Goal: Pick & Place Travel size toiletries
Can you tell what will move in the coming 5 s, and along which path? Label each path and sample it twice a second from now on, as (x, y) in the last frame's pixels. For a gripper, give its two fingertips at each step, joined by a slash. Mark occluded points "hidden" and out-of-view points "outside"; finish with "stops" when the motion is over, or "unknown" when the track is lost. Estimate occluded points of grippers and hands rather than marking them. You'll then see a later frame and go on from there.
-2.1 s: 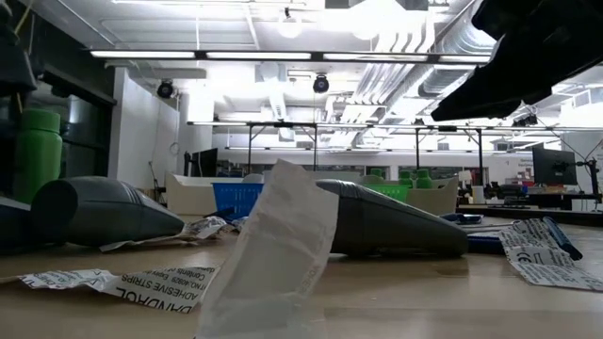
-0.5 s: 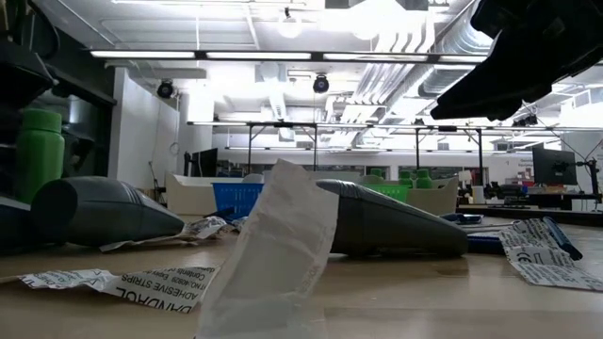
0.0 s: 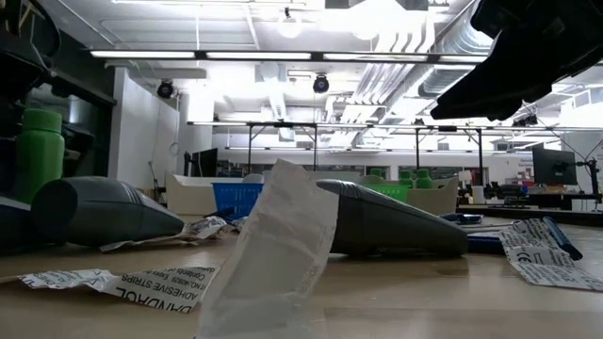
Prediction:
green bottle: (40, 167) (42, 153) (131, 81) (213, 32) (265, 69) (306, 76) (346, 82) (359, 75) (360, 71) (359, 76) (362, 85)
robot's left gripper: (54, 189)/outside (50, 173)/(35, 172) (148, 59)/(141, 57) (224, 46)/(222, 43) (284, 90)/(284, 87) (342, 110)/(343, 111) (356, 98)/(358, 98) (365, 83)/(366, 83) (365, 84)/(366, 83) (364, 84)/(366, 84) (326, 100)/(333, 110)
robot's right gripper: (438, 105)/(432, 115) (438, 92)/(431, 105) (417, 97)/(414, 106) (403, 89)/(401, 98) (392, 61)/(388, 66) (367, 59)/(364, 63) (358, 47)/(354, 52) (357, 53)/(354, 58) (352, 47)/(347, 54) (352, 44)/(348, 48) (346, 65)/(349, 67)

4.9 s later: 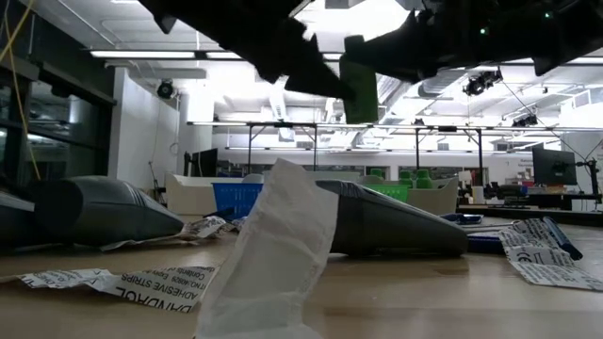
green bottle: (358, 80) (380, 112) (398, 149) (402, 175) (405, 190) stops
robot's left gripper: (341, 96)/(348, 102) (269, 133)/(273, 141) (242, 110)/(244, 114) (243, 113)/(244, 116) (242, 114)/(243, 117) (244, 113)/(243, 116) (245, 113)/(243, 113) (190, 115)/(195, 104) (165, 138)/(183, 120) (173, 155)/(195, 149) (170, 160)/(192, 156)
robot's right gripper: (347, 57)/(347, 60) (373, 107)/(379, 109) (391, 140)/(398, 141) (395, 168)/(402, 169) (387, 167)/(405, 169) (371, 128)/(381, 132) (403, 92)/(392, 99) (444, 91)/(427, 105) (500, 102)/(470, 117) (545, 88)/(502, 111) (549, 88)/(504, 108)

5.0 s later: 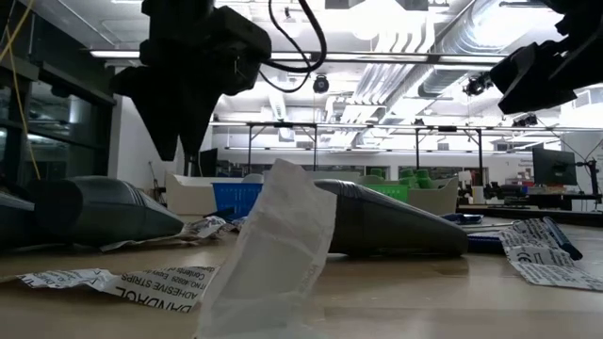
grey tapered bottle: (106, 211) (106, 211) (106, 211) (106, 211) (103, 211) (97, 211) (111, 190) (205, 170) (300, 150) (327, 171) (330, 175)
robot's left gripper: (170, 160)/(192, 156) (185, 159)/(220, 147) (172, 179)/(222, 169) (132, 193)/(181, 195) (118, 230)/(165, 240) (112, 233)/(148, 243) (160, 211)/(191, 214) (300, 94)/(320, 94) (319, 118)/(333, 123) (324, 156)/(337, 158) (327, 157)/(342, 158)
robot's right gripper: (549, 88)/(504, 108) (573, 87)/(517, 108) outside/(569, 130) outside/(592, 131) outside/(595, 131) outside/(598, 131) outside/(598, 132) outside/(567, 125) (501, 107)/(477, 111) (481, 120)/(464, 121) (482, 121)/(465, 122)

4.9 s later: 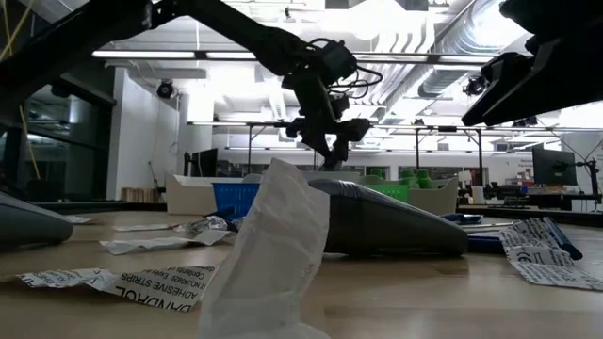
grey tapered bottle: (17, 221) (17, 221) (17, 221) (17, 221) (17, 221) (17, 221) (17, 221) (17, 221) (12, 221) (17, 222) (170, 170)
robot's left gripper: (327, 157)/(342, 158) (327, 157)/(342, 158) (328, 156)/(346, 158) (315, 116)/(335, 117) (250, 72)/(268, 76) (177, 51)/(203, 47) (69, 95)/(97, 100) (24, 176)/(72, 189) outside/(5, 253) outside (231, 120)/(249, 121)
robot's right gripper: (482, 121)/(465, 122) (481, 120)/(465, 123) (482, 119)/(467, 124) (492, 119)/(475, 127) (508, 119)/(486, 128) (525, 120)/(497, 133) (537, 120)/(505, 135) (543, 120)/(510, 136) (543, 121)/(510, 136) (543, 120)/(511, 137) (527, 119)/(501, 134)

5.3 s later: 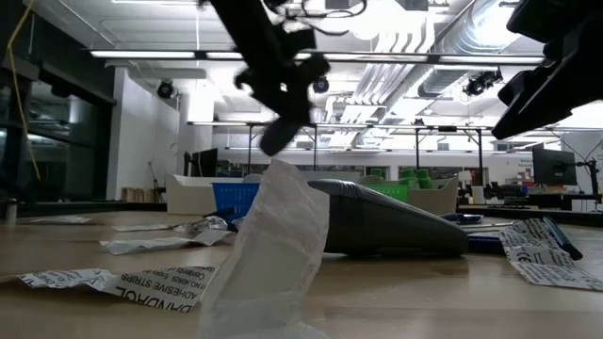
grey tapered bottle: (284, 131) (295, 151) hidden hidden hidden hidden hidden hidden hidden hidden hidden
grey tapered bottle: (379, 218) (379, 218) (379, 218) (379, 218) (379, 218) (379, 218) (377, 218) (370, 205) (345, 141) (330, 102) (331, 114)
robot's left gripper: (294, 121)/(308, 124) (302, 140)/(314, 138) (296, 162)/(308, 161) (292, 155)/(306, 153) (277, 115)/(285, 113) (226, 94)/(231, 89) (182, 75)/(183, 67) (165, 63)/(163, 53) stops
robot's right gripper: (518, 121)/(495, 135) (480, 128)/(468, 138) (467, 130)/(459, 139) (464, 112)/(452, 125) (458, 57)/(436, 74) (437, 140)/(405, 154) (420, 218)/(378, 211) (413, 239)/(382, 229) (397, 215)/(376, 213) (358, 116)/(354, 119) (348, 109)/(346, 92)

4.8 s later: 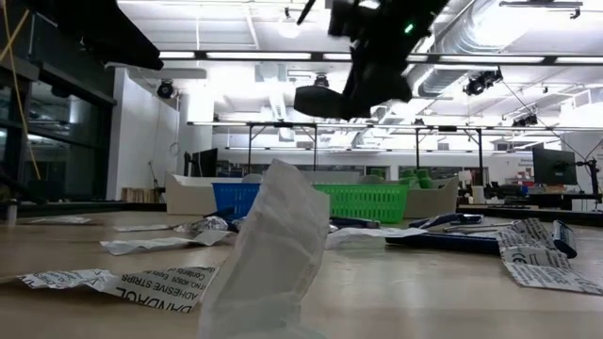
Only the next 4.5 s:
grey tapered bottle: (331, 103) (331, 131) (332, 160) hidden hidden hidden hidden hidden hidden hidden
robot's left gripper: (164, 64)/(161, 54) (164, 64)/(161, 54) (164, 64)/(162, 54) (164, 64)/(162, 53) (163, 66)/(161, 55) (162, 67)/(160, 57) (160, 69)/(158, 59) (158, 73)/(156, 64) stops
robot's right gripper: (347, 115)/(346, 102) (355, 130)/(343, 118) (353, 157)/(338, 146) (353, 146)/(338, 125) (364, 126)/(368, 104) (387, 141)/(395, 137) (407, 148)/(426, 155) (449, 191)/(470, 188) (462, 194)/(437, 185) (461, 215)/(440, 207)

